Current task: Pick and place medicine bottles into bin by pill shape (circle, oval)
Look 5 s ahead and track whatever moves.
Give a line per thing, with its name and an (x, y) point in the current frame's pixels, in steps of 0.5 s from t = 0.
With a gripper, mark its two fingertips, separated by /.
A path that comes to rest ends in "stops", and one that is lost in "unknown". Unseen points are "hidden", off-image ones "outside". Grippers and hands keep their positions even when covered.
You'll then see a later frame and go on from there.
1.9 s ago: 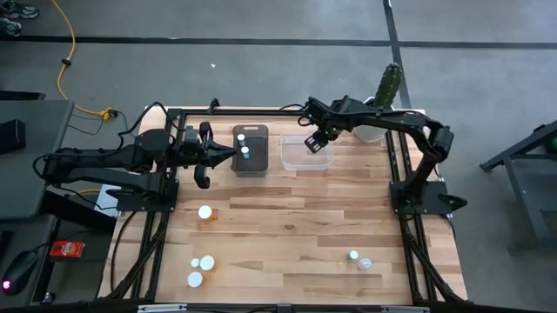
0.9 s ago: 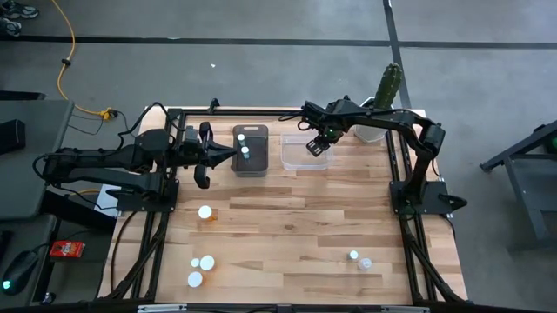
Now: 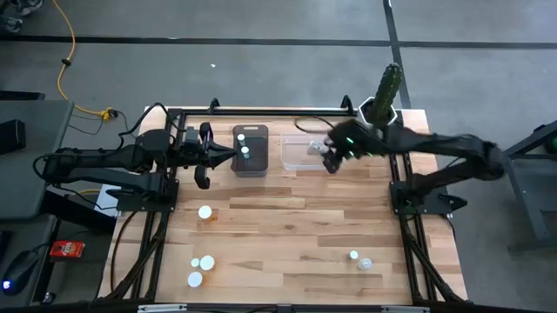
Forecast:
robot's right gripper: (321, 156)/(327, 149) (325, 162)/(328, 153) (325, 164)/(327, 154) (325, 164)/(327, 153) (325, 172)/(326, 162) (335, 241)/(335, 232) (355, 257)/(359, 249) (354, 261)/(363, 249) (349, 258)/(360, 247) (350, 259)/(358, 251) (351, 259)/(358, 252)

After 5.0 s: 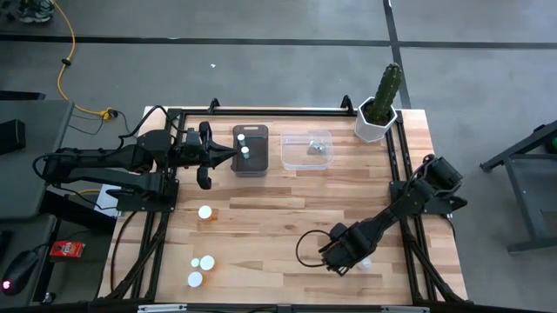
small vial with pale green cap: hidden hidden hidden hidden hidden (309, 178) (300, 163) (296, 156) hidden hidden hidden
robot's right gripper: (351, 259)/(358, 252) (353, 262)/(360, 255) (350, 259)/(357, 253) (351, 257)/(355, 253) (333, 224)/(336, 219) (303, 178)/(305, 172) (298, 172)/(299, 166) (303, 148)/(305, 143) (314, 153)/(317, 149) (312, 156)/(316, 152) (307, 155)/(314, 147)

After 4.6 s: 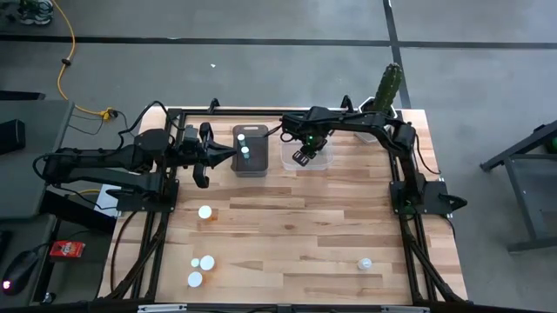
robot's right gripper: (311, 156)/(315, 152) (305, 153)/(313, 144) (293, 163)/(297, 154) (301, 167)/(303, 154) (301, 167)/(303, 155) (301, 168)/(303, 156) (301, 172)/(302, 159) (301, 173)/(302, 161) (311, 196)/(312, 183) (356, 259)/(367, 251) (366, 267)/(378, 261)

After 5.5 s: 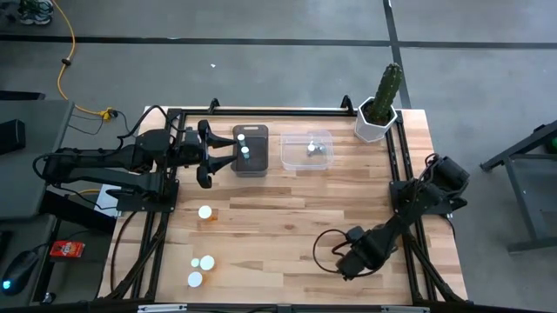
translucent white medicine bottle: hidden hidden (387, 244) (390, 243) (390, 243) hidden hidden hidden (285, 165) hidden hidden
robot's left gripper: (237, 143)/(238, 156) (237, 142)/(238, 156) (236, 141)/(237, 154) (236, 140)/(237, 153) (236, 140)/(237, 153) (236, 140)/(237, 153) (236, 140)/(237, 153) (237, 144)/(237, 157) (238, 154)/(235, 166) stops
robot's right gripper: (362, 264)/(374, 258) (376, 249)/(382, 238) (376, 247)/(381, 237) (380, 246)/(385, 237) (382, 250)/(387, 237) (383, 247)/(386, 241) (360, 236)/(363, 230) (299, 183)/(301, 177) (286, 167)/(286, 161) (294, 152)/(297, 147) (297, 153)/(301, 148)

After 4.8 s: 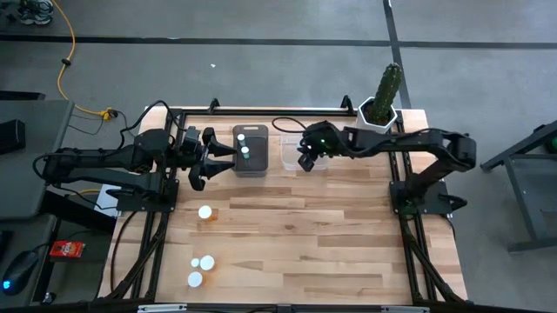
translucent white medicine bottle: hidden hidden hidden hidden hidden (264, 153) (259, 161) (264, 163) (252, 164) stops
robot's right gripper: (298, 149)/(302, 145) (301, 159)/(305, 154) (301, 157)/(305, 153) (301, 156)/(304, 152) (280, 146)/(283, 141) (262, 153)/(265, 148) (257, 161)/(260, 157) (261, 165)/(265, 159) (267, 158)/(272, 148) (294, 168)/(298, 158) (302, 171)/(303, 159)

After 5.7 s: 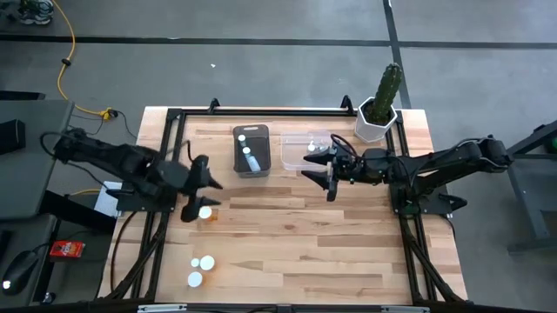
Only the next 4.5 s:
robot's left gripper: (223, 190)/(221, 203) (207, 196)/(205, 214) (207, 201)/(205, 220) (209, 201)/(206, 220) (206, 205)/(203, 224) (207, 205)/(205, 221) stops

